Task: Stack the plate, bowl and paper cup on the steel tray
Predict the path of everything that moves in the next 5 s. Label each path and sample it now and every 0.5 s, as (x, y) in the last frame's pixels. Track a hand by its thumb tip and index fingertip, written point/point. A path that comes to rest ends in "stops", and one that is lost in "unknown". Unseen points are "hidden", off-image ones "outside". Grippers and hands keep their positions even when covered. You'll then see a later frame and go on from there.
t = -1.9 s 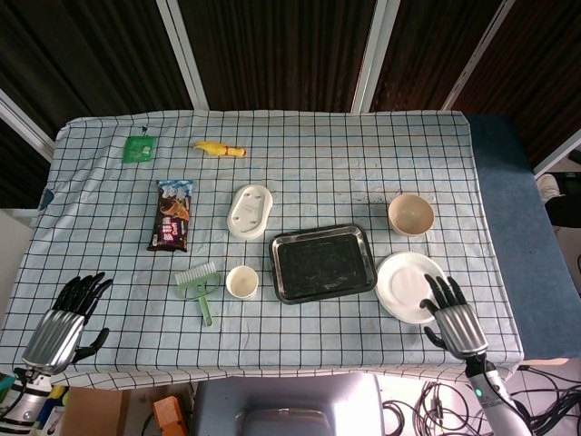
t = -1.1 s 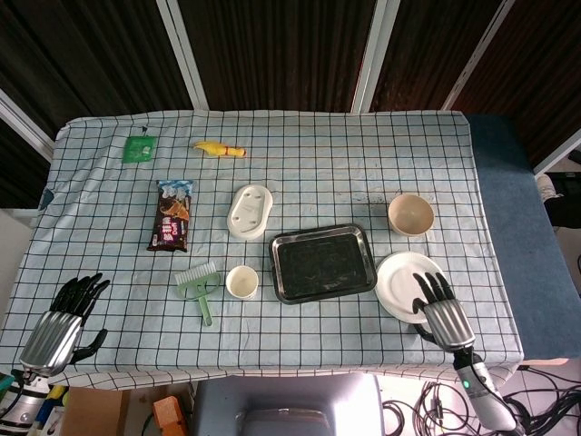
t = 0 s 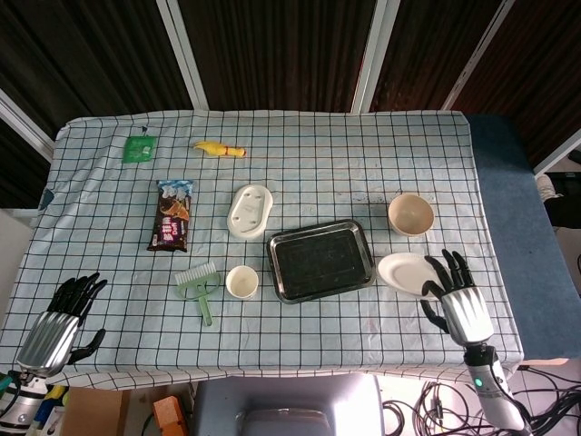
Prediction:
white paper plate: (413, 274) (385, 252) (337, 253) (316, 259) (320, 255) (322, 253) (321, 252) stops
right robot hand: (423, 302)/(424, 293) (397, 280)/(398, 272) (346, 281)/(342, 271) (321, 288)/(314, 272) (327, 283)/(318, 265) (329, 277)/(314, 250) (325, 269)/(308, 240) (328, 269)/(312, 241) (365, 257)/(351, 227) (412, 248)/(403, 215) (420, 245)/(415, 217)

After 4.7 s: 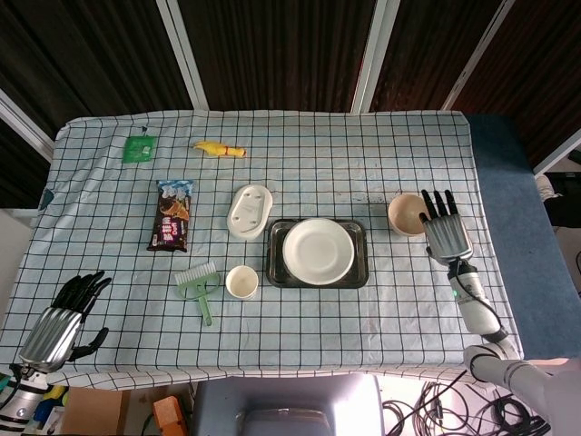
beige bowl: (410, 215) (408, 215) (395, 210) (350, 214) (314, 238) (314, 243) (318, 243) stops
left robot hand: (106, 329)/(111, 279) (104, 328)/(108, 278) (103, 328)/(107, 278) (104, 329)/(109, 279) (101, 329)/(105, 280) (101, 329)/(104, 280) (101, 329)/(106, 280) (108, 332)/(113, 282) (163, 325)/(173, 292) (210, 318)/(222, 291) (233, 309)/(243, 290)
right robot hand: (428, 249)/(421, 214) (415, 242)/(410, 218) (398, 235)/(394, 219) (359, 240)/(353, 226) (323, 262)/(316, 249) (322, 265)/(315, 253) (326, 265)/(317, 250) (348, 272)/(330, 245) (448, 294)/(444, 255) (488, 292)/(491, 250) (505, 288)/(511, 245)

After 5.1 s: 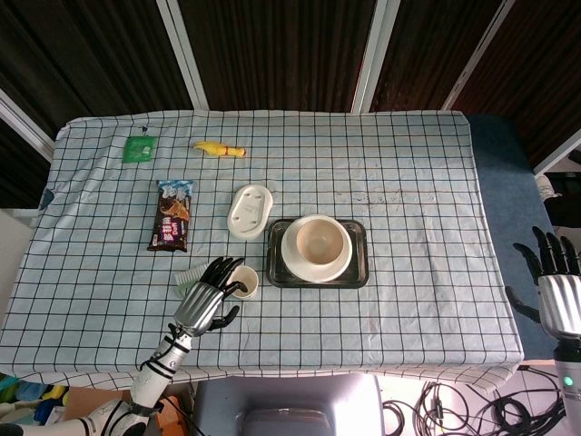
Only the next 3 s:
white paper cup: (242, 282) (243, 282) (261, 274) (282, 242) (308, 238) (319, 237) (323, 240)
left robot hand: (237, 307)/(246, 291) (240, 299)/(244, 292) (250, 287)/(254, 282) (266, 269)/(276, 251) (296, 251)/(302, 244) (301, 254)/(309, 236) (296, 256)/(304, 215)
right robot hand: (507, 288)/(515, 244) (518, 291)/(527, 248) (529, 292)/(538, 249) (543, 292)/(556, 249) (568, 295)/(579, 254) outside (565, 300)/(579, 259)

